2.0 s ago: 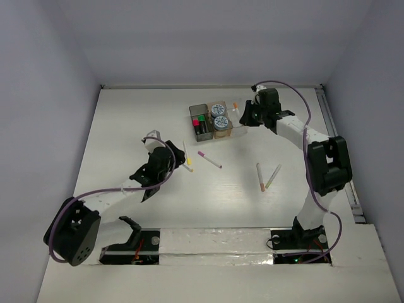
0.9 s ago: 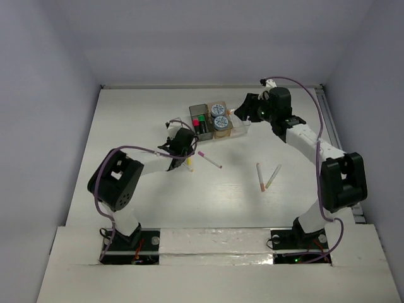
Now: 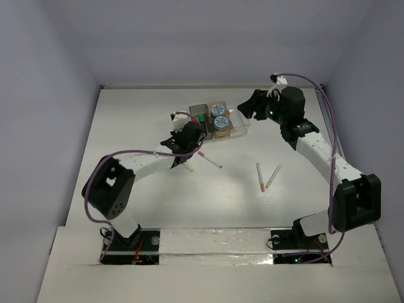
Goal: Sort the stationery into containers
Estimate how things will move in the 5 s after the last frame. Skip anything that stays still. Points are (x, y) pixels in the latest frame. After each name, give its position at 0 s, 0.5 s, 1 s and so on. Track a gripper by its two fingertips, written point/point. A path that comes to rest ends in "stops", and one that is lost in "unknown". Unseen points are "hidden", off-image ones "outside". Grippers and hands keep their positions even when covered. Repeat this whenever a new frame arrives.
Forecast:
yellow-capped white marker: hidden hidden (242, 112) (243, 109) (237, 113) (235, 119) stops
yellow-capped white marker: (182, 163) (182, 163) (182, 163) (182, 163) (182, 163) (182, 163) (182, 163) (182, 163) (182, 163) (182, 162) (230, 106)
left gripper: (192, 140)/(196, 141) (224, 112)/(228, 114) (241, 110)/(245, 110) (242, 107)/(246, 108) (236, 112)/(240, 112) (231, 115)/(239, 114) (217, 91)/(225, 112) (181, 122)/(184, 144) (151, 132)/(156, 159) (150, 133)/(156, 159) (174, 134)/(177, 157)
right gripper: (238, 108)/(254, 92) (269, 135)/(261, 119) (272, 157)/(263, 140) (272, 158)/(263, 141) (269, 158)/(260, 143) (266, 157)/(258, 145) (242, 165)/(233, 157) (197, 170)/(189, 164) (179, 167)/(171, 155) (182, 164)/(177, 159) (229, 109)/(228, 104)

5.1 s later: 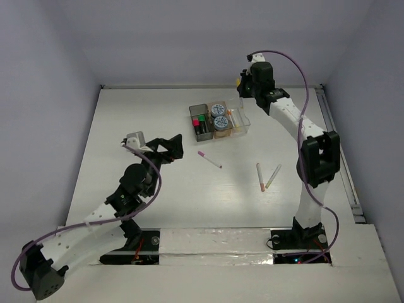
yellow-capped white marker: (242, 92) (241, 104) (239, 116) stops
peach-capped highlighter: (260, 177) (260, 177) (260, 177) (260, 177) (260, 177) (256, 175) hidden hidden (233, 118) (234, 113) (234, 118)
left gripper: (181, 134)/(182, 157) (196, 140)/(201, 156) (211, 147)/(219, 156) (237, 156)/(247, 165) (256, 172)/(264, 174) (256, 173)/(260, 174) (254, 170)/(258, 171) (243, 149)/(247, 150) (231, 115)/(235, 116) (233, 109)/(237, 110) (233, 114)/(237, 114)
right gripper: (241, 95)/(240, 90) (238, 103)/(239, 99) (234, 111)/(239, 109) (248, 126)/(249, 115) (263, 147)/(258, 134) (264, 152)/(258, 139) stops

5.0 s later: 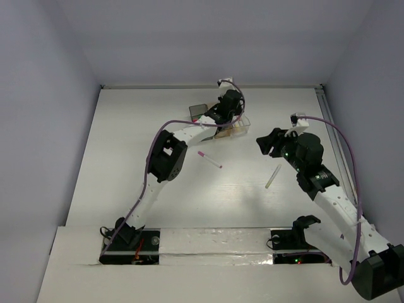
pale yellow highlighter: (273, 176) (273, 176) (273, 176) (273, 176) (273, 176) (272, 175) (249, 121) (237, 111) (236, 117) stops
left gripper: (233, 114)/(237, 114) (232, 113)/(243, 115) (219, 116)/(234, 123) (201, 155)/(211, 159) (198, 164)/(209, 168) (198, 164)/(209, 168) (193, 160)/(210, 169) (195, 159)/(210, 171) (200, 159)/(211, 172) (203, 158)/(213, 169) (206, 158)/(215, 165)
right gripper: (263, 154)/(256, 139) (263, 155)/(258, 141) (273, 165)/(265, 160) (280, 172)/(271, 166) (277, 175)/(271, 172) (275, 173)/(271, 171) (251, 121)/(247, 117) (237, 107)/(234, 105) (238, 111)/(232, 109) (245, 133)/(237, 129) (252, 158)/(243, 150)

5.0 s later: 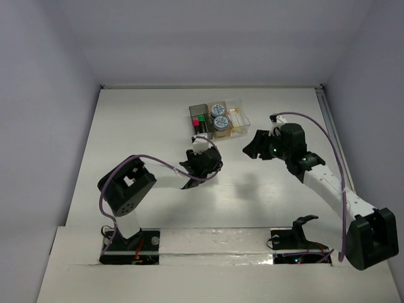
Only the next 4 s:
left gripper: (206, 158)/(215, 165) (209, 158)/(214, 162) (210, 158)/(214, 161) (214, 150)/(218, 153) (232, 119)/(236, 121) (233, 111)/(237, 112) (233, 109)/(238, 114) (231, 94)/(237, 115) (222, 113)/(214, 136)
right gripper: (252, 158)/(243, 150) (252, 166)/(240, 157) (251, 169)/(239, 160) (254, 168)/(243, 157) (262, 164)/(255, 150) (262, 166)/(255, 151) (261, 167)/(254, 152) (263, 167)/(256, 152) (271, 167)/(263, 149)

